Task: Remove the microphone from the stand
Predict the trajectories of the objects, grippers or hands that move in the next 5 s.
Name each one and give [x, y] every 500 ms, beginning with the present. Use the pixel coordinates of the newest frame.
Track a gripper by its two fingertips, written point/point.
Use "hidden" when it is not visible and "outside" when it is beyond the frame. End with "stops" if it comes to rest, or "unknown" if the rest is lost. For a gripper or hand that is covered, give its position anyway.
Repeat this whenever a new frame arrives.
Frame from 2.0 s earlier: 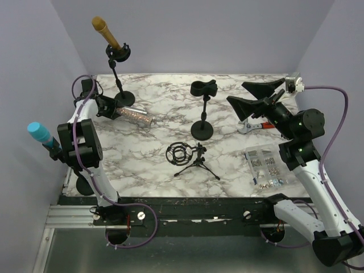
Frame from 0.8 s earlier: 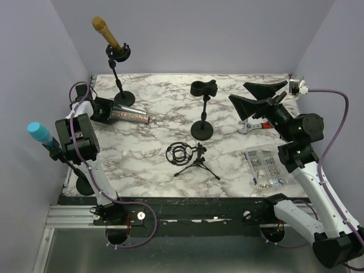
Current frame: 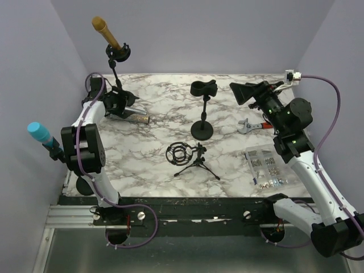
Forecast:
robot's left gripper: [134, 111]/[138, 98] [159, 89]/[168, 81] [158, 82]/[172, 83] [150, 91]/[166, 95] [153, 93]/[169, 96] [154, 93]/[171, 97] [155, 93]/[171, 98] [173, 102]/[188, 108] [152, 96]/[171, 102] [129, 87]/[154, 87] [105, 61]/[128, 53]
robot's right gripper: [232, 83]/[246, 83] [217, 70]/[227, 78] [207, 81]/[216, 90] [207, 91]/[216, 98] [205, 98]/[214, 105] [205, 95]/[215, 103] [214, 84]/[226, 92] [217, 83]/[227, 92] [200, 90]/[211, 98] [215, 94]/[226, 97] [222, 102]/[235, 102]

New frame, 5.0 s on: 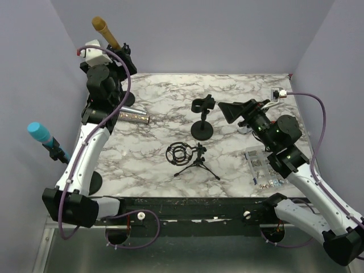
gold microphone: [107, 35] [107, 35] [107, 35] [107, 34] [102, 25] [87, 28] [121, 82] [147, 127] [133, 130] [131, 125] [131, 124]
robot's left gripper: [106, 63]/[129, 55] [100, 48]/[119, 38] [97, 39]/[115, 30] [101, 27]/[110, 24] [95, 19]/[104, 15] outside [139, 94]/[143, 88] [141, 121]/[143, 114] [124, 134]/[125, 126] [121, 132]/[121, 118] [121, 131]/[122, 115]
robot's right gripper: [221, 102]/[234, 102] [225, 102]/[241, 101] [221, 103]/[238, 103] [219, 104]/[237, 104] [220, 103]/[238, 103] [225, 104]/[243, 104] [226, 106]/[242, 107] [225, 106]/[242, 107] [223, 107]/[240, 108] [220, 107]/[238, 109] [220, 107]/[237, 109]

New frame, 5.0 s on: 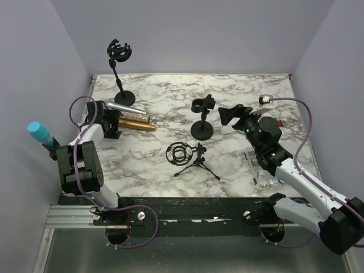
robot's left gripper: [121, 130]/[122, 115] [121, 114]/[129, 102] [113, 60]/[119, 51] [106, 61]/[109, 51] [102, 61]/[105, 51] [106, 70]/[108, 63] [103, 69]/[108, 56] [104, 63]/[108, 51] [107, 68]/[110, 58] [105, 68]/[108, 60] [107, 73]/[111, 65]

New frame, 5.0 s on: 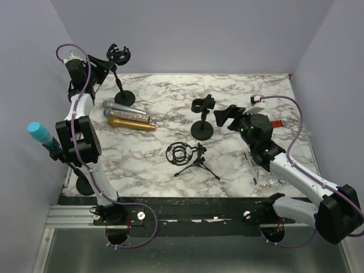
black round-base stand with spring clip: [74, 170] [74, 170] [74, 170] [74, 170] [74, 170] [74, 170] [74, 170] [74, 170] [74, 169] [74, 169] [82, 159]
robot's left gripper: [107, 73]/[111, 65] [112, 82]/[116, 73] [103, 63]/[114, 48] [123, 85]/[144, 81] [99, 131]/[124, 133] [54, 153]/[81, 139] [40, 154]/[60, 131] [32, 150]/[51, 127] [27, 148]/[43, 123] [35, 135]/[43, 125] [44, 131]/[53, 121]
robot's right gripper: [216, 111]/[233, 112] [215, 111]/[232, 112] [215, 110]/[232, 112] [211, 105]/[227, 107] [202, 104]/[217, 104] [150, 131]/[163, 124] [151, 128]/[167, 121] [152, 129]/[168, 122] [157, 132]/[173, 125] [158, 133]/[174, 126] [158, 135]/[174, 128]

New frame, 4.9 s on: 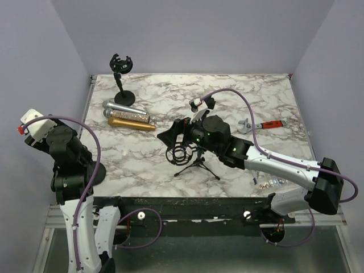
blue microphone: hidden [90, 125] [113, 120] [126, 118] stops
black round-base stand with spring clip: [77, 160] [111, 151] [125, 150] [133, 149] [133, 148] [133, 148] [133, 148] [133, 148] [136, 148] [140, 147] [142, 147]
robot's left gripper: [42, 132]/[51, 122] [79, 116]/[90, 110] [110, 111]/[121, 108] [106, 108]/[125, 101] [88, 110]/[113, 103] [52, 133]/[72, 125] [51, 139]/[72, 131] [51, 142]/[72, 134] [73, 133]/[97, 128] [102, 120]/[128, 120] [102, 112]/[126, 109]
robot's right gripper: [158, 135]/[174, 128] [162, 136]/[178, 129] [164, 135]/[180, 128] [159, 143]/[175, 135] [137, 152]/[159, 141] [111, 145]/[137, 135] [110, 137]/[131, 130] [116, 129]/[127, 125] [121, 130]/[130, 123] [125, 133]/[129, 124] [131, 135]/[134, 126]

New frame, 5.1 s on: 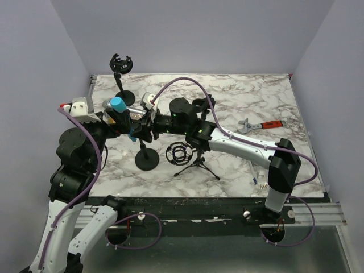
blue microphone: [123, 118] [123, 118] [123, 119] [123, 119] [122, 120] [118, 121] [105, 123] [96, 128] [93, 130] [111, 133] [126, 136]
robot's left gripper: [104, 112]/[129, 109] [109, 108]/[133, 106] [119, 106]/[130, 107] [119, 107]/[130, 108] [117, 108]/[128, 108] [117, 109]/[128, 109] [89, 114]/[101, 110] [81, 122]/[92, 116] [79, 121]/[89, 114] [101, 128]/[103, 119] [113, 138]/[114, 129]
robot's right gripper: [131, 135]/[134, 126] [131, 136]/[134, 127] [132, 134]/[136, 126] [131, 140]/[140, 125] [127, 140]/[142, 125] [132, 129]/[137, 124] [132, 130]/[138, 124] [128, 135]/[139, 124] [132, 142]/[148, 122] [162, 136]/[178, 116] [162, 138]/[177, 118]

